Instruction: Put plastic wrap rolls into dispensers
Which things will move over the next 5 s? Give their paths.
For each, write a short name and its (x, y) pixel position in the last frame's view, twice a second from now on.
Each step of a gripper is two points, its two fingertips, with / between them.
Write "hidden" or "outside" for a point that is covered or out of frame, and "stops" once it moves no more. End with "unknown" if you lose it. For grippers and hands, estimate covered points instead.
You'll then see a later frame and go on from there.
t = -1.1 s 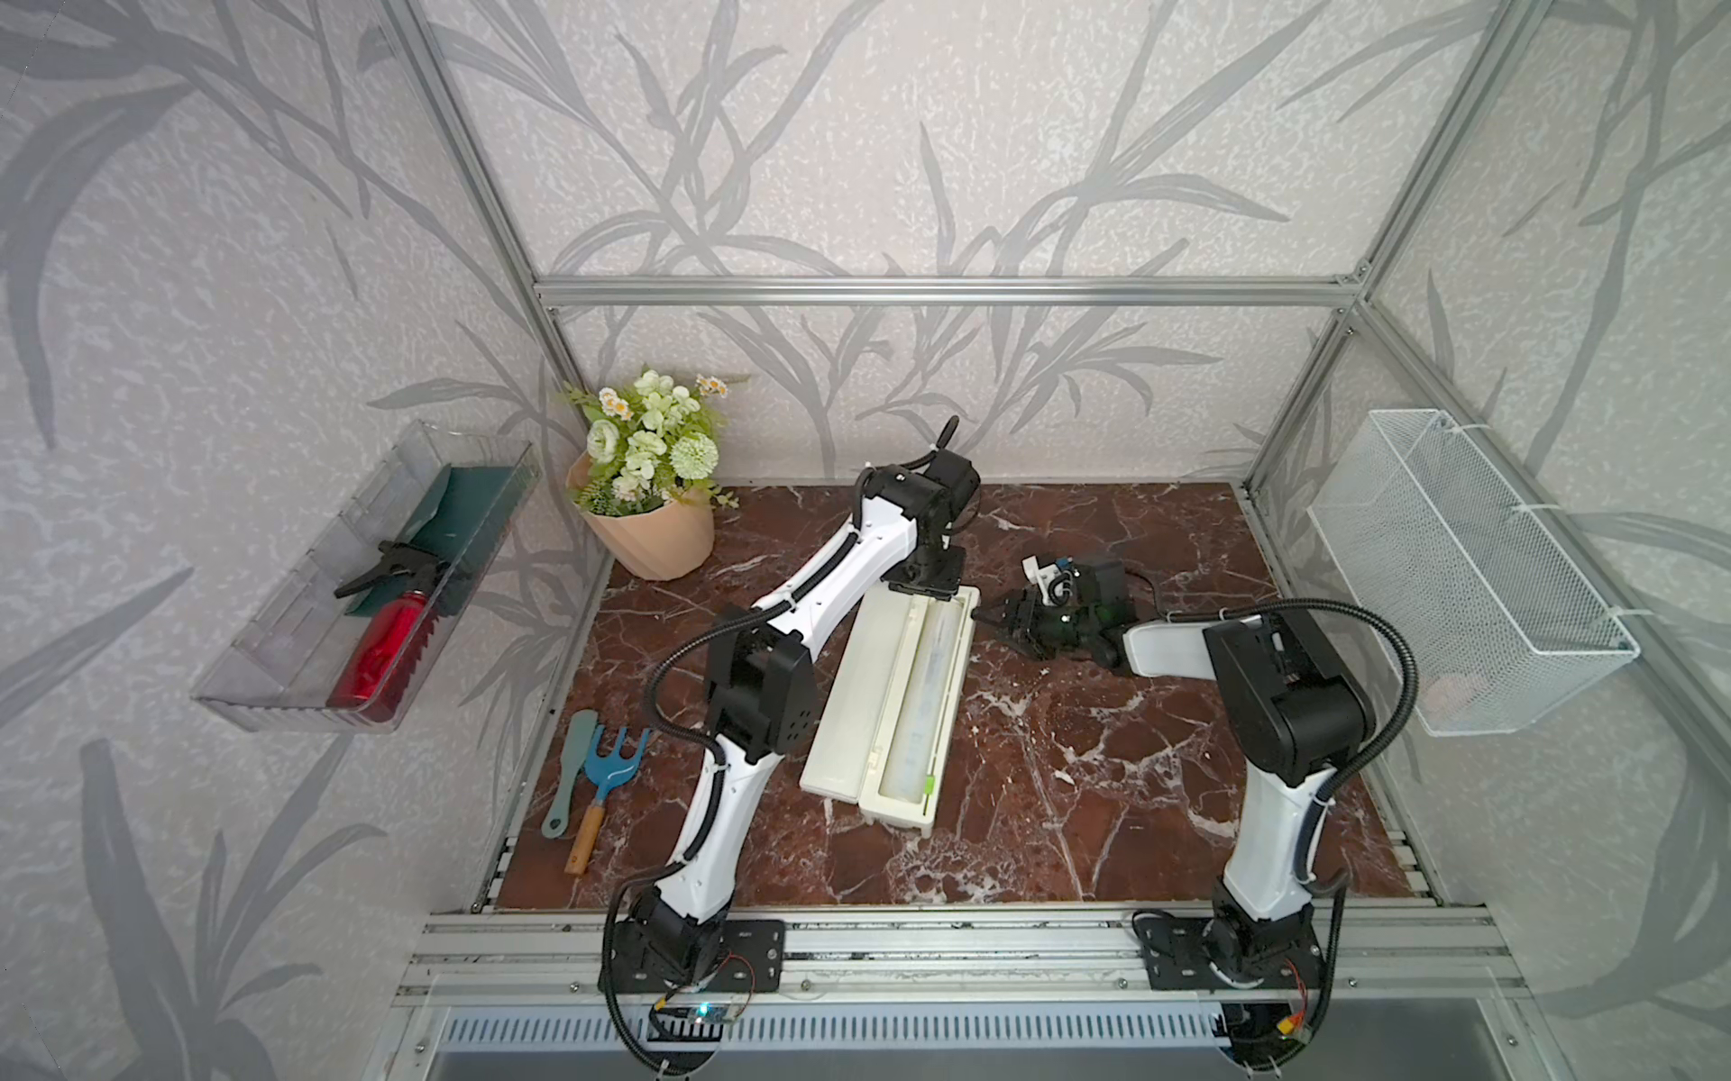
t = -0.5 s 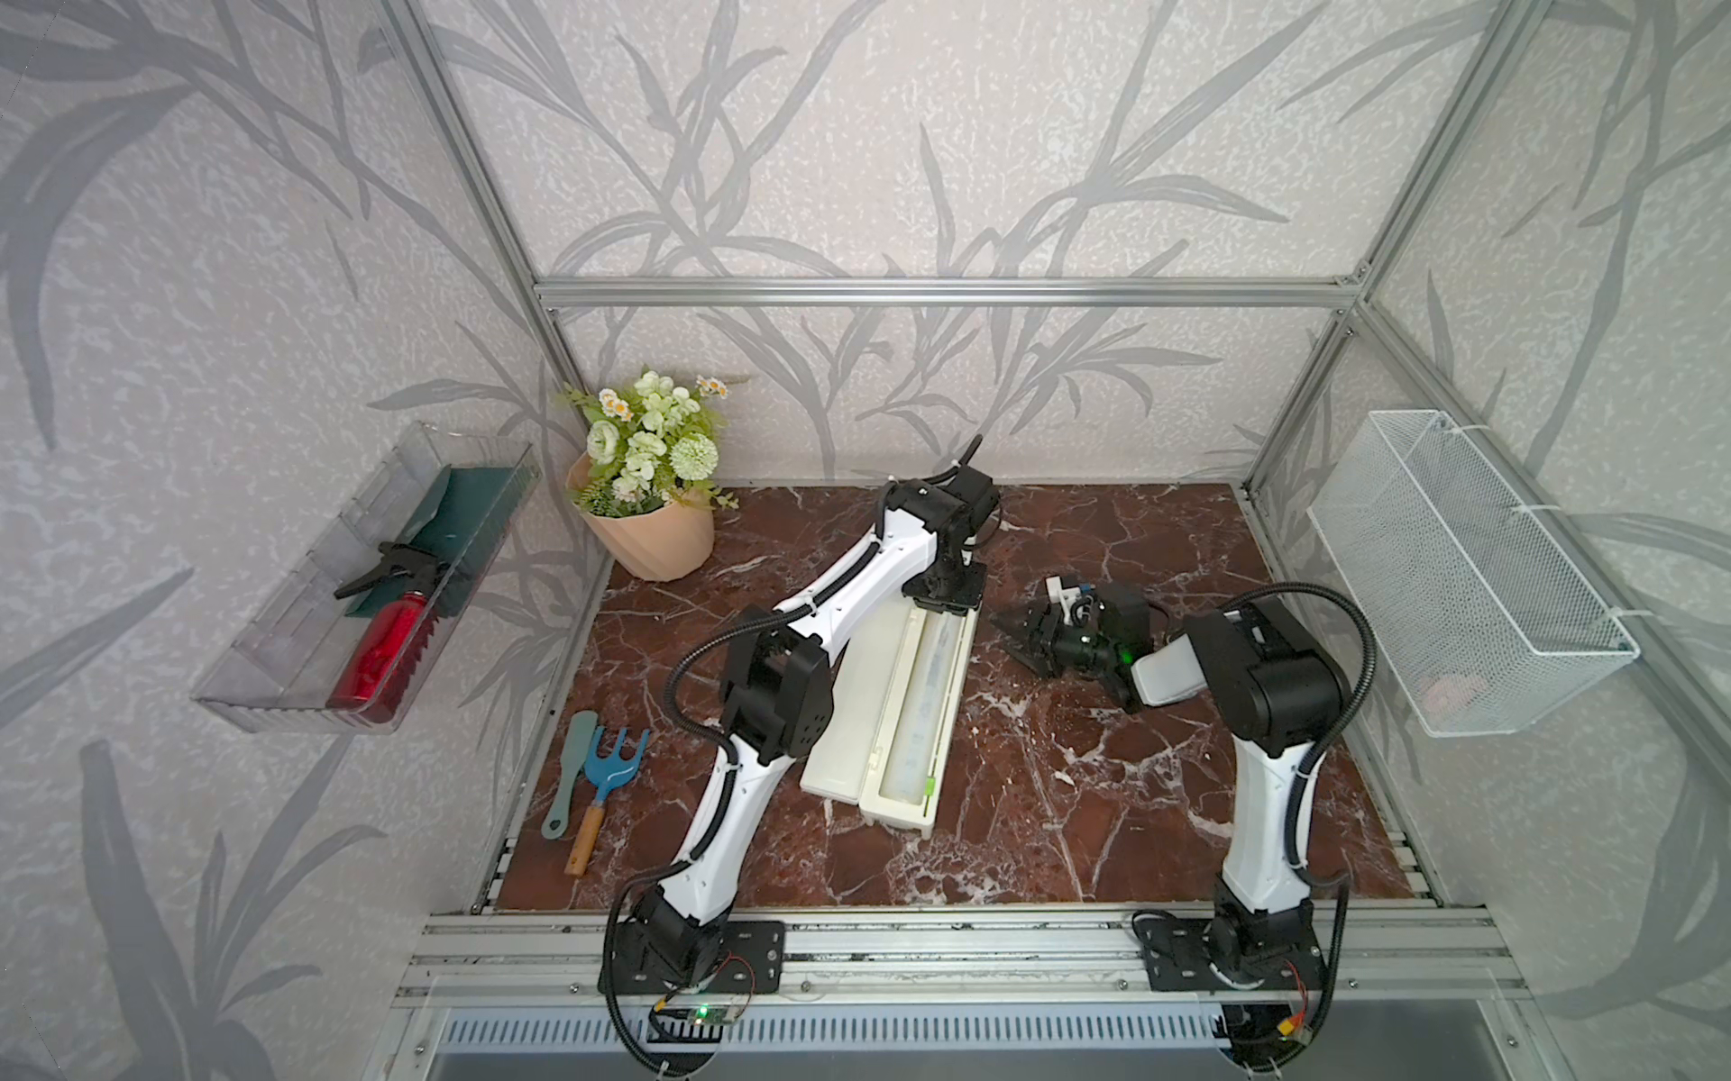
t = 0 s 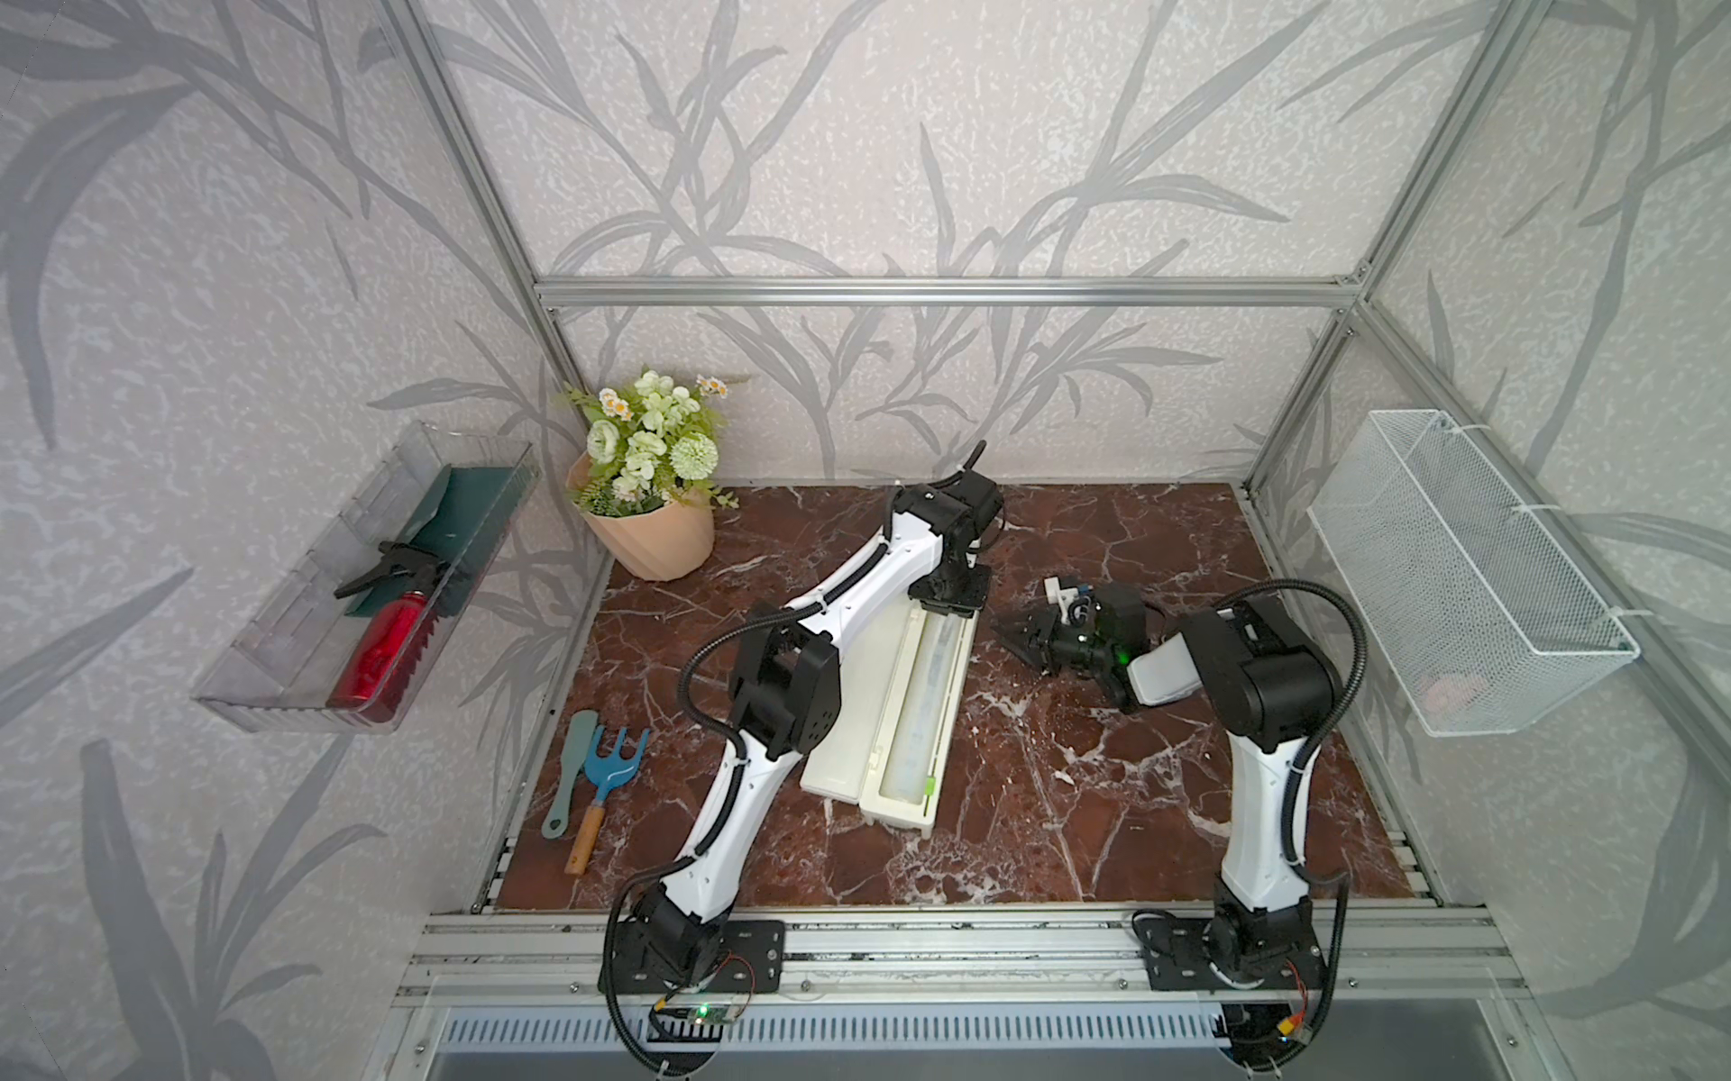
robot's left gripper: (953, 612)/(971, 616) (954, 614)/(981, 618) (963, 614)/(975, 616) (962, 614)/(970, 615) (957, 616)/(963, 617) (950, 615)/(976, 618) (939, 588)/(983, 593) (827, 580)/(894, 585) (721, 626)/(790, 629) (692, 641)/(759, 640) (676, 642)/(742, 632)
robot's right gripper: (991, 626)/(995, 637) (970, 632)/(973, 639) (967, 633)/(969, 637) (963, 624)/(964, 626) (955, 624)/(955, 625) (959, 627)/(966, 642) (971, 616)/(993, 638) (1039, 587)/(1088, 594) (1105, 629)/(1172, 624) (1119, 638)/(1186, 634) (1121, 630)/(1188, 629)

